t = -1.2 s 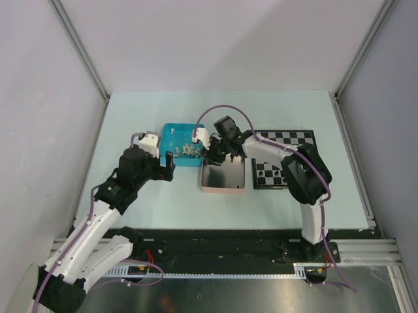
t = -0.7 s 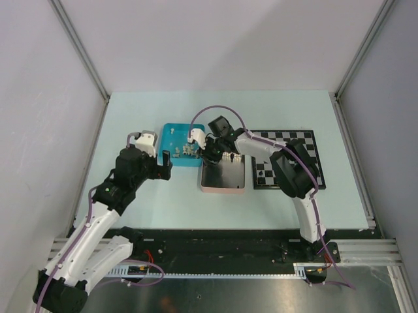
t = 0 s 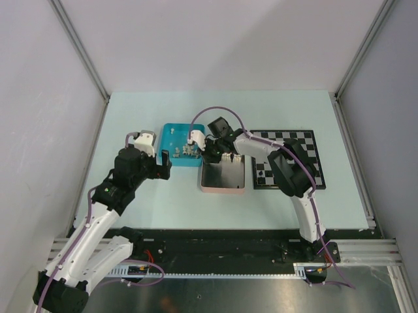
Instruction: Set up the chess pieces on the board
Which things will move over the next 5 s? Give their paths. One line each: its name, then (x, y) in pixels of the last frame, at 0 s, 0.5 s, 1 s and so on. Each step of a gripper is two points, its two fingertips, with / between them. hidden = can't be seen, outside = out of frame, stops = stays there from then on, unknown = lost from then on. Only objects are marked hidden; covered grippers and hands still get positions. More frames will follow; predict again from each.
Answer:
robot's right gripper: (205, 162)/(205, 162) (209, 161)/(209, 161) (260, 141)/(260, 141) (312, 166)/(312, 166) (310, 167)/(310, 167) (309, 170)/(309, 170) (308, 170)/(308, 170) (308, 171)/(309, 171) (307, 172)/(310, 172) (307, 164)/(320, 160) (293, 135)/(314, 131)

